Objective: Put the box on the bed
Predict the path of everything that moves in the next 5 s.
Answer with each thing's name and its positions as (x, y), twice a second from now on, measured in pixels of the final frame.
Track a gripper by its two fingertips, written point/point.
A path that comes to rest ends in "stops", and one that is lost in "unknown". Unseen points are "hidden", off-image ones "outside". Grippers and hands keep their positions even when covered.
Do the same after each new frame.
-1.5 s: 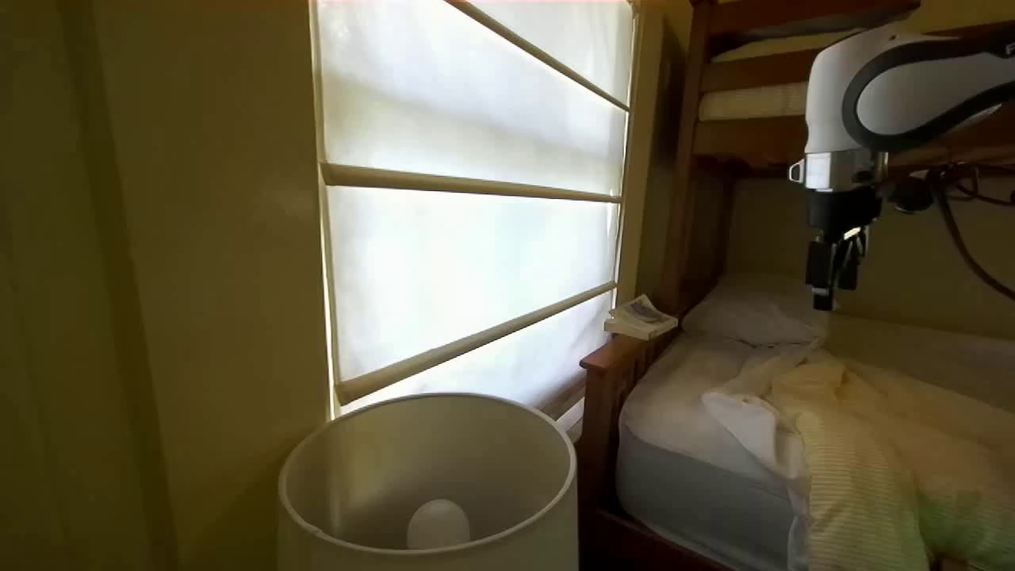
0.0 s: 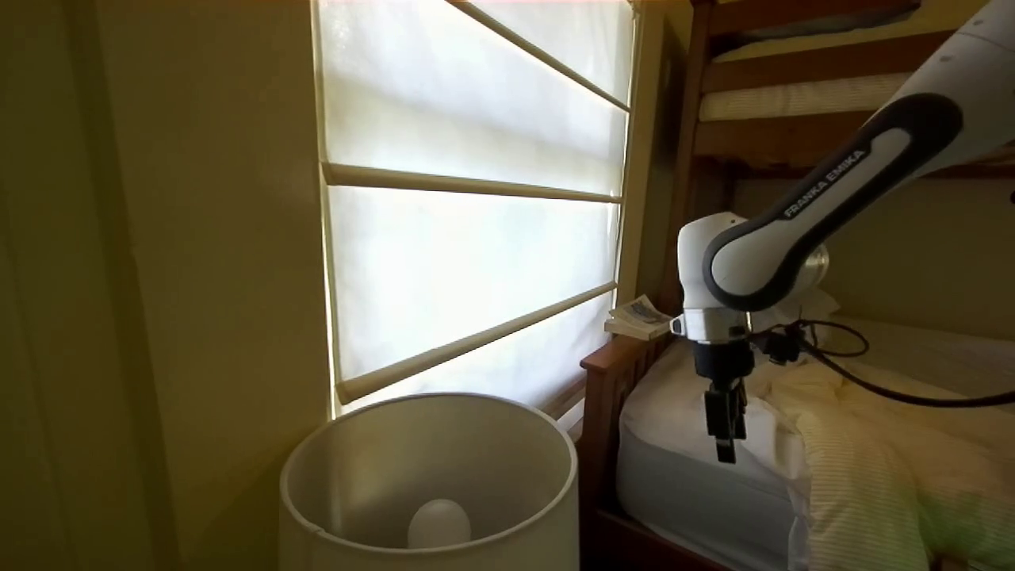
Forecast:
gripper: (738, 436)/(727, 459) (735, 432)/(724, 454) (694, 493)/(683, 520) (665, 552)/outside (624, 545)/outside (585, 564)/outside outside (543, 569)/outside outside outside outside

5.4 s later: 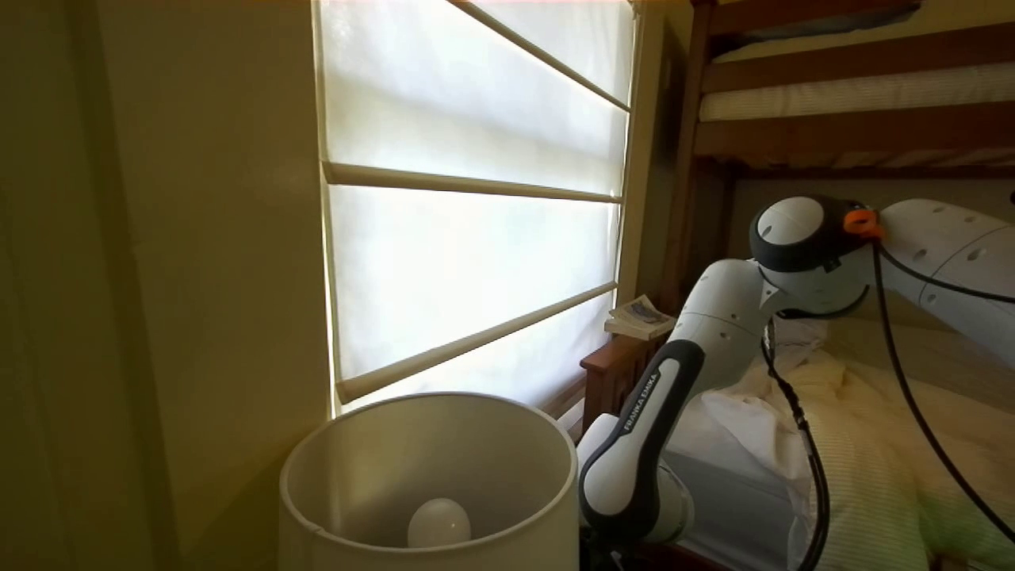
patterned tissue box: hidden hidden hidden hidden hidden (601, 519) (608, 483) (660, 455) (693, 399) (709, 359) (755, 336)
gripper: outside outside outside outside outside (622, 512)/(619, 512) (628, 478)/(625, 477) (688, 446)/(685, 445) (730, 385)/(727, 383) (741, 356)/(738, 354) (790, 329)/(788, 327)

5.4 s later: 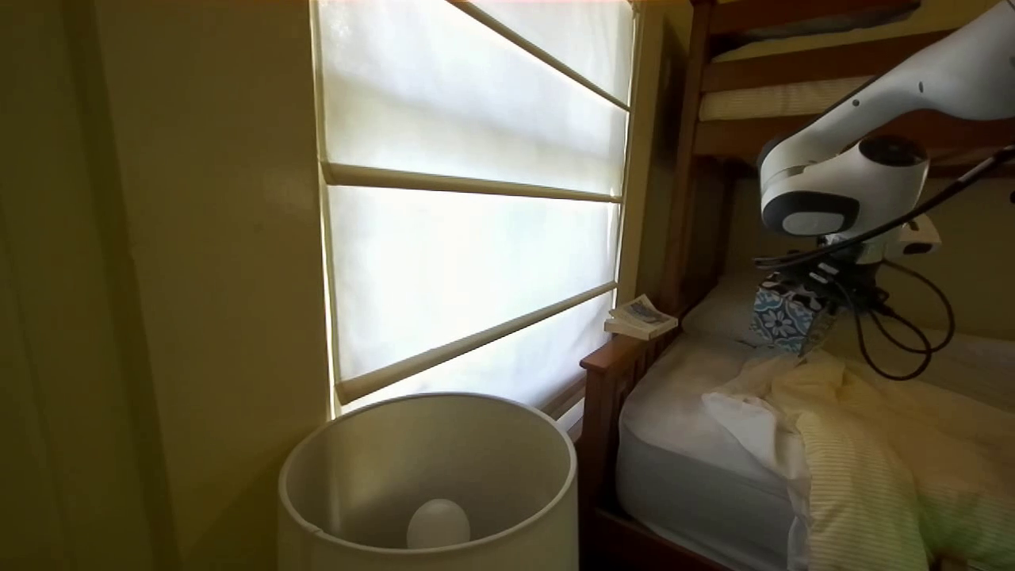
patterned tissue box: (791, 317) (810, 320) (845, 344) (871, 359) (893, 362) (908, 368) (914, 377) (883, 376) (833, 364) (796, 347) (774, 333)
gripper: (833, 310)/(830, 309) (842, 304)/(839, 302) (890, 332)/(887, 332) (915, 339)/(910, 339) (927, 339)/(923, 339) (982, 358)/(977, 359) (1000, 379)/(995, 379) (917, 361)/(913, 361) (883, 354)/(880, 353) (841, 351)/(838, 349) (785, 337)/(784, 335)

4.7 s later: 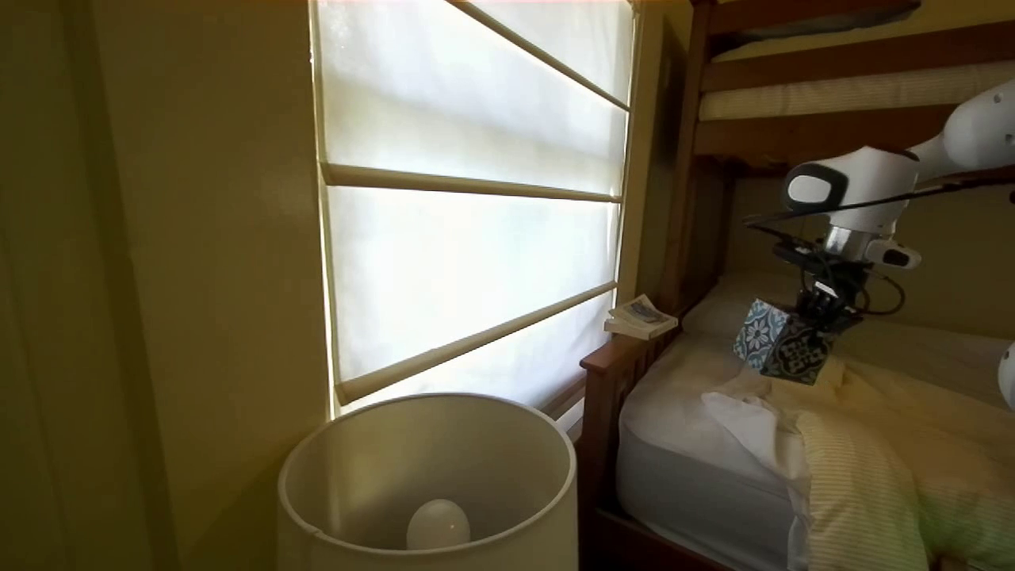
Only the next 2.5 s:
patterned tissue box: (783, 341) (771, 331) (782, 355) (777, 377) stops
gripper: (815, 347)/(813, 345) (786, 336)/(785, 334) (793, 352)/(792, 348) (791, 350)/(790, 334) (801, 333)/(794, 310) (864, 369)/(829, 343)

